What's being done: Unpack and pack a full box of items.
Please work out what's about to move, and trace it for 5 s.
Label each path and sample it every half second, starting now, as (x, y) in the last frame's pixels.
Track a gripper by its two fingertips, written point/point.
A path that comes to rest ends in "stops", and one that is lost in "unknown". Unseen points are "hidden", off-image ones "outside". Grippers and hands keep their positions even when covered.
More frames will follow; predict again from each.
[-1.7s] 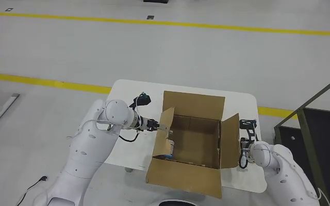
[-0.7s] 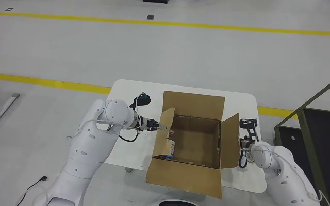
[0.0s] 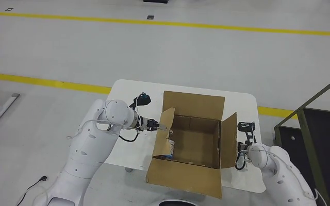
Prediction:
green-handled adjustable wrench: hidden hidden hidden hidden hidden (235, 137) (239, 128) (243, 116) (213, 130) (197, 141) (189, 143)
robot's right gripper: (231, 145)/(247, 146) (228, 148)/(239, 149) (226, 150)/(236, 152) (226, 151)/(235, 153) (228, 152)/(232, 152) (233, 141)/(235, 142) (253, 115)/(254, 116) (248, 113)/(249, 113) (209, 130)/(211, 130) (194, 141)/(196, 141) (191, 142)/(193, 142)

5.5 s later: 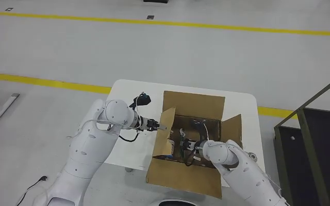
white spray bottle: hidden (244, 160) (244, 160) hidden (244, 160) (244, 160) (244, 160) (244, 160) (242, 158) (240, 157) (239, 150)
robot's right gripper: (181, 144)/(182, 144) (180, 143)/(182, 143) (171, 136)/(189, 141) (209, 114)/(209, 115) (275, 134)/(275, 135) (251, 153)/(255, 154) (239, 153)/(254, 157) (235, 158)/(252, 162) (232, 153)/(251, 159) (231, 153)/(248, 159) (232, 155)/(242, 157)

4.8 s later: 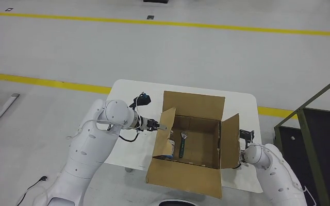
white spray bottle: (239, 156) (238, 140) (238, 124) (209, 133) (192, 144) (188, 147) stops
robot's right gripper: (231, 155)/(244, 159) (237, 144)/(244, 146) (243, 115)/(247, 118) (200, 130)/(205, 132) (188, 143)/(195, 144) (182, 145)/(194, 147) (182, 132)/(188, 134) (253, 116)/(253, 116) (271, 155)/(272, 155) (249, 154)/(267, 157) (248, 157)/(262, 159)

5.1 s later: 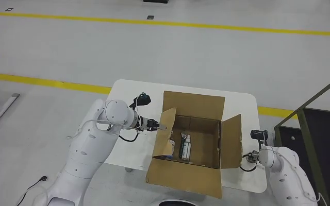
round metal flange: (252, 158) (252, 158) (253, 153) (266, 120) (224, 124) (203, 139) (197, 146) stops
robot's right gripper: (248, 156)/(262, 158) (247, 156)/(260, 159) (250, 155)/(255, 156) (265, 119)/(269, 121) (223, 119)/(227, 119) (202, 139)/(206, 138) (196, 145)/(201, 144) (193, 136)/(204, 135) (236, 109)/(236, 109) (253, 127)/(253, 127) (217, 131)/(217, 131)

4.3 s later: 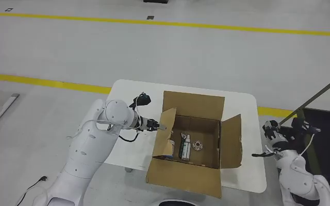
cardboard box: (192, 143) (190, 143) (189, 143) (188, 143) (188, 143) (188, 143) (188, 143) (188, 143) (187, 144) (187, 144) (187, 152)
robot's left gripper: (142, 128)/(167, 128) (142, 128)/(167, 128) (142, 128)/(167, 128) (150, 125)/(165, 133) (171, 131)/(171, 132) (175, 136)/(175, 137) (171, 127)/(176, 131) (162, 121)/(182, 134) stops
robot's right gripper: (266, 121)/(266, 121) (229, 127)/(229, 127) (205, 139)/(205, 139) (207, 138)/(207, 138) (205, 139)/(205, 139) (206, 136)/(206, 136) (215, 129)/(215, 129) (225, 125)/(225, 126) (239, 107)/(239, 107) (217, 99)/(217, 99) (215, 109)/(215, 109)

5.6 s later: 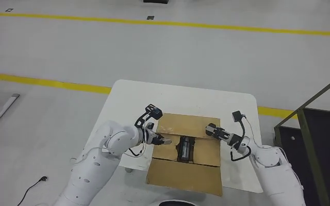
cardboard box: (187, 153) (187, 153) (187, 153) (187, 153) (187, 153) (188, 150) (191, 141) stops
robot's left gripper: (151, 127)/(172, 143) (151, 127)/(172, 143) (148, 128)/(163, 155) (151, 126)/(165, 155) (129, 137)/(138, 169) (150, 146)/(158, 179) (150, 129)/(163, 158) (148, 125)/(163, 150) (146, 122)/(162, 147) (142, 134)/(156, 158) (142, 123)/(160, 143)
robot's right gripper: (205, 127)/(205, 127) (204, 125)/(204, 125) (202, 128)/(202, 128) (199, 128)/(199, 128) (198, 130)/(198, 130) (198, 129)/(198, 130) (200, 125)/(200, 125) (204, 121)/(204, 121) (191, 129)/(191, 129) stops

